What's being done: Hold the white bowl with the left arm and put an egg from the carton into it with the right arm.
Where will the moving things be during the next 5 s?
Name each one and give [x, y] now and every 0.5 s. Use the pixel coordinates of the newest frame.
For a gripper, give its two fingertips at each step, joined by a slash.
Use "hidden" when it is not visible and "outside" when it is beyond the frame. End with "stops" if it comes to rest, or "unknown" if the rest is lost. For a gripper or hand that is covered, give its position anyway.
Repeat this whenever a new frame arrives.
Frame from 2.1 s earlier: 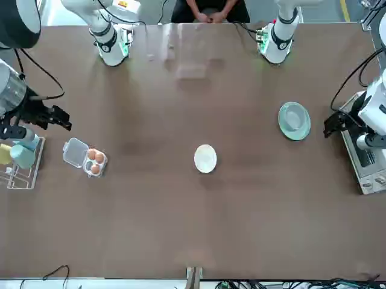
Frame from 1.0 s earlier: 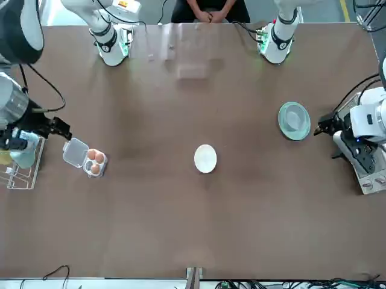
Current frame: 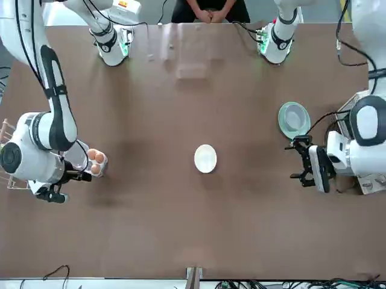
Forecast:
left gripper: [91, 180]/[90, 175] [93, 178]/[92, 173] [98, 175]/[97, 170] [100, 174]/[99, 168] [102, 173]/[101, 167] [103, 172]/[102, 165] stops
right gripper: [285, 149]/[290, 177] [264, 154]/[266, 180] [244, 148]/[244, 173] [233, 145]/[232, 169] [226, 146]/[224, 169] [219, 148]/[217, 171] [214, 150]/[211, 173] [212, 151]/[209, 173] [211, 151]/[208, 173] stops

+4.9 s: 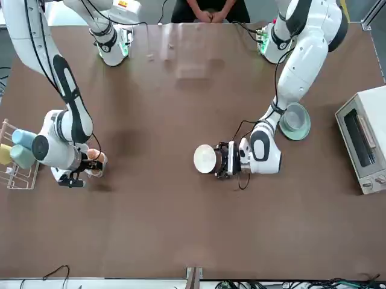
brown egg: [95, 169] [95, 169] [95, 169] [95, 169] [94, 169] [95, 169] [100, 169] [105, 170] [135, 166] [159, 160] [180, 156]
left gripper: [102, 170]/[102, 163] [102, 169]/[102, 162] [101, 169]/[101, 162] [101, 171]/[101, 164] [100, 172]/[100, 164] [100, 172]/[100, 165] [105, 173]/[104, 165] [110, 174]/[109, 166] [139, 170]/[138, 163] [162, 166]/[162, 157] [183, 161]/[183, 152]

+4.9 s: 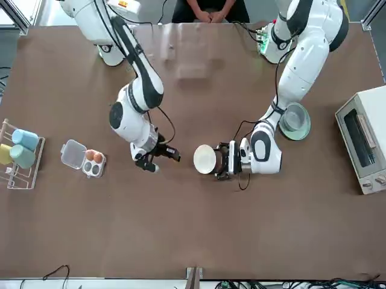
brown egg: [177, 156] [193, 154] [200, 154] [202, 164] [202, 165] stops
left gripper: [179, 161]/[179, 153] [196, 159]/[197, 151] [204, 158]/[206, 149] [208, 158]/[210, 149] [191, 165]/[191, 156] [174, 172]/[173, 163] [134, 156]/[132, 146] [98, 140]/[96, 129] [77, 125]/[75, 113] [63, 116]/[61, 103] [62, 117]/[60, 104]
right gripper: [210, 151]/[207, 173] [210, 151]/[207, 173] [210, 151]/[207, 173] [210, 151]/[207, 173] [214, 152]/[212, 175] [218, 154]/[217, 176] [234, 154]/[234, 179] [250, 154]/[252, 180] [264, 151]/[272, 177] [279, 143]/[294, 165] [294, 131]/[310, 148]

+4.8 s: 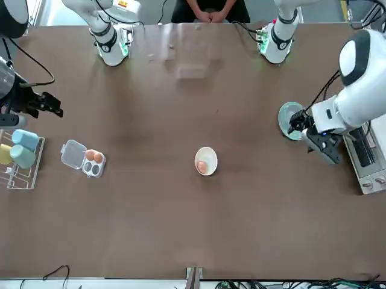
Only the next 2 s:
right gripper: [288, 132]/[308, 152] [302, 129]/[313, 143] [315, 126]/[319, 134] [321, 123]/[322, 129] [321, 120]/[323, 127]

